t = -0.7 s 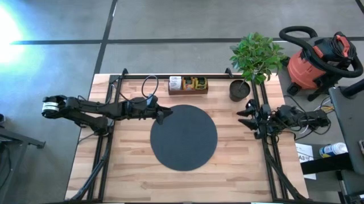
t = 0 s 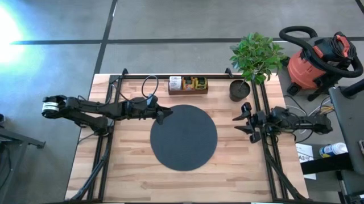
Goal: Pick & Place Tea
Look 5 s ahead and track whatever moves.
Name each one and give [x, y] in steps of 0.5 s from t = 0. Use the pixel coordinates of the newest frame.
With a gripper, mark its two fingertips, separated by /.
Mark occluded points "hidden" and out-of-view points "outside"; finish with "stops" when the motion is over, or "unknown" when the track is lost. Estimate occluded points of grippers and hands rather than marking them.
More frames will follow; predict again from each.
robot's left gripper: [171, 109]/[173, 112] [171, 109]/[173, 111] [161, 106]/[162, 109] [147, 109]/[147, 115] [144, 111]/[144, 116] [144, 114]/[144, 119] stops

